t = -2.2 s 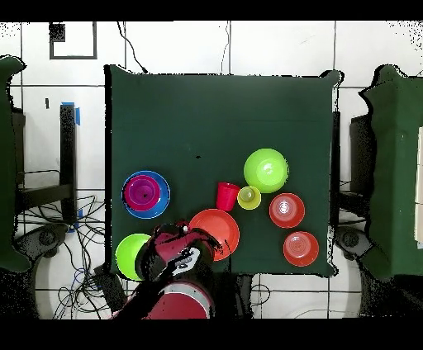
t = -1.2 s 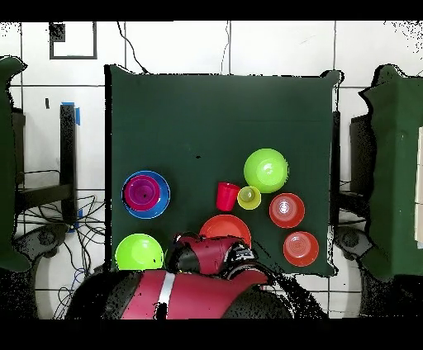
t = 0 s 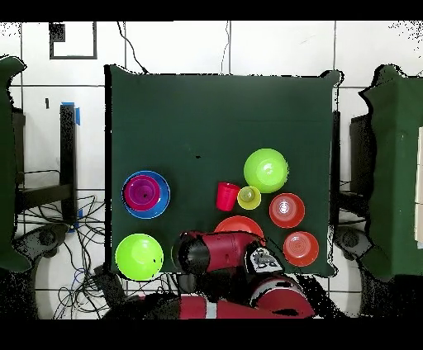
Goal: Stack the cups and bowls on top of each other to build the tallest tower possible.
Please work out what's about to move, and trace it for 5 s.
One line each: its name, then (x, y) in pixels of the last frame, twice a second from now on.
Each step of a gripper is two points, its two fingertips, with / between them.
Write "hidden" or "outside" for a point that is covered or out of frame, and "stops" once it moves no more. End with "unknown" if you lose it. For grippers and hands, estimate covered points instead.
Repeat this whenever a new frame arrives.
large red bowl: (239, 242) (239, 242) (238, 242) (236, 242) (229, 249) (222, 257) (228, 253) (235, 244) stops
gripper: (195, 235)/(207, 237) (197, 230)/(209, 232) (206, 233)/(218, 234) (208, 245)/(220, 245) (204, 253)/(215, 252) (208, 256)/(211, 256) (213, 263)/(213, 263) (221, 263)/(221, 263) (226, 259)/(226, 259) (220, 256)/(228, 255) (216, 251)/(227, 251)

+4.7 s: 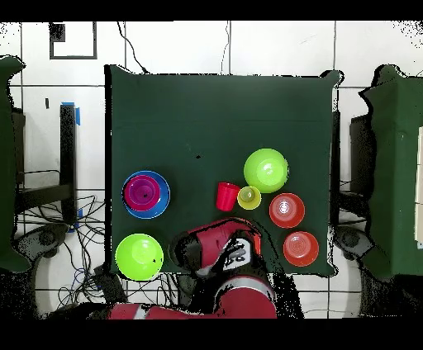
large red bowl: (235, 244) (235, 244) (231, 245) (227, 246) (226, 246) (225, 246) (225, 246) (224, 246) (217, 250) (213, 255) (214, 257)
gripper: (217, 254)/(229, 253) (213, 248)/(226, 249) (208, 244)/(220, 245) (204, 244)/(216, 244) (203, 242)/(215, 243) (199, 242)/(211, 243) (195, 241)/(207, 242) (192, 247)/(204, 247) (193, 258)/(205, 258) (204, 261)/(206, 261) (207, 263)/(208, 263)

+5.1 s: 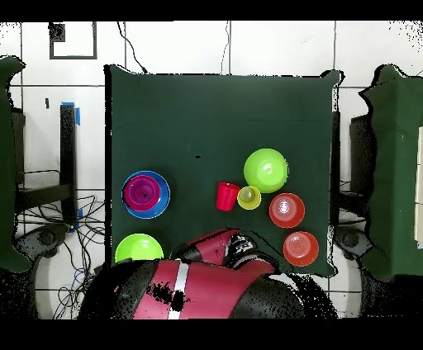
large red bowl: (215, 258) (233, 255) (240, 255) (243, 251) (237, 249) (226, 241) (228, 227) (241, 209) (251, 202) (254, 201) (255, 201)
red cup: (227, 196) (227, 196) (227, 196) (227, 196) (227, 196) (227, 196) (227, 196) (228, 196) (220, 196) (211, 195) (201, 196)
yellow cup: (249, 197) (249, 197) (249, 197) (249, 197) (249, 197) (249, 197) (250, 197) (256, 188) hidden hidden hidden
green bowl: (266, 170) (266, 170) (266, 170) (266, 170) (266, 170) (266, 170) (267, 170) (268, 168) (271, 164) stops
gripper: (207, 263)/(208, 263) (212, 266)/(212, 266) (221, 271)/(221, 271) (224, 266)/(224, 266) (219, 264)/(219, 264) (207, 259)/(207, 259) (208, 246)/(208, 246) (225, 226)/(225, 226) (235, 222)/(235, 222) stops

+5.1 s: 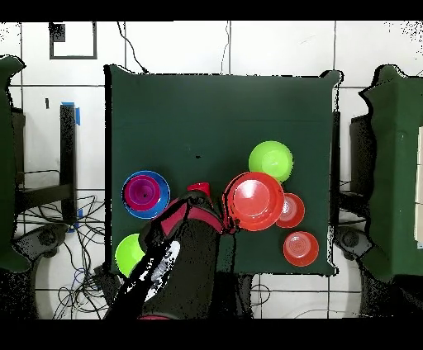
large red bowl: (255, 201) (237, 207) (221, 218) (224, 216) (224, 216) (224, 216) (224, 216) (224, 215) (224, 215) (224, 215) (217, 214)
red cup: (200, 196) (192, 197) (179, 197) (182, 198) (184, 199) (187, 200) (190, 201) (190, 201) (190, 201) (190, 201) (185, 199)
yellow cup: hidden hidden (242, 193) (239, 181) (236, 180) (237, 180) stops
gripper: (237, 222)/(237, 222) (235, 222)/(246, 219) (236, 222)/(247, 219) (236, 222)/(247, 219) (236, 222)/(247, 219) (234, 217)/(246, 216) (227, 206)/(239, 207) (228, 205)/(240, 206) (228, 205)/(239, 206) (226, 205)/(238, 208) (219, 204)/(231, 206)

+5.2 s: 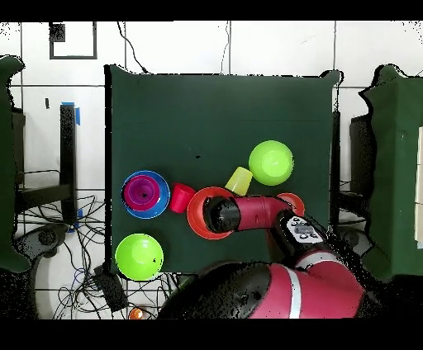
large red bowl: (213, 213) (207, 212) (207, 212) (205, 211) (198, 209) (188, 207) (183, 206) (182, 205) (183, 205) (188, 206) (200, 206)
red cup: (182, 198) (178, 197) (177, 196) (175, 194) (170, 191) (162, 187) (157, 184) (156, 183) (157, 183) (160, 184) (168, 186)
blue bowl: (146, 195) (145, 195) (145, 195) (143, 194) (137, 193) (128, 191) (124, 190) stops
magenta bowl: (142, 193) (141, 193) (141, 193) (139, 192) (132, 191) (122, 189) (118, 188) stops
purple cup: (141, 192) (140, 192) (139, 192) (137, 191) (131, 190) (121, 188) (116, 187) stops
gripper: (211, 202)/(223, 204) (209, 202)/(221, 204) (209, 201)/(220, 204) (207, 200)/(218, 203) (198, 198)/(209, 201) (189, 196)/(201, 199) (187, 195)/(198, 199) (187, 195)/(198, 199) (188, 195)/(199, 198) (195, 196)/(206, 198) (208, 196)/(219, 198)

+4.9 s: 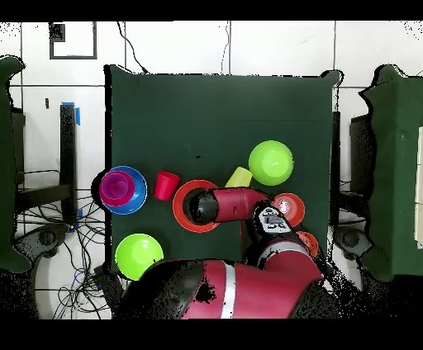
large red bowl: (198, 206) (208, 207) (212, 207) (214, 206) (216, 205) (216, 205) (217, 205) (218, 206) (219, 206) (222, 202) (231, 193)
red cup: (166, 186) (176, 190) stops
yellow cup: (239, 181) (240, 181) (241, 182) (242, 181) (243, 180) (243, 180) (243, 180) (243, 180) (244, 180) (248, 177) (257, 169)
green bowl: (271, 163) (271, 163) (271, 163) (271, 163) (272, 162) (272, 162) (272, 162) (272, 162) (272, 161) (275, 158) (284, 151)
gripper: (203, 196)/(214, 198) (210, 196)/(222, 197) (214, 197)/(226, 197) (216, 196)/(227, 196) (217, 195)/(228, 196) (217, 195)/(228, 195) (217, 196)/(228, 196) (217, 198)/(228, 196) (218, 197)/(229, 193) (221, 193)/(232, 189) (230, 183)/(242, 181)

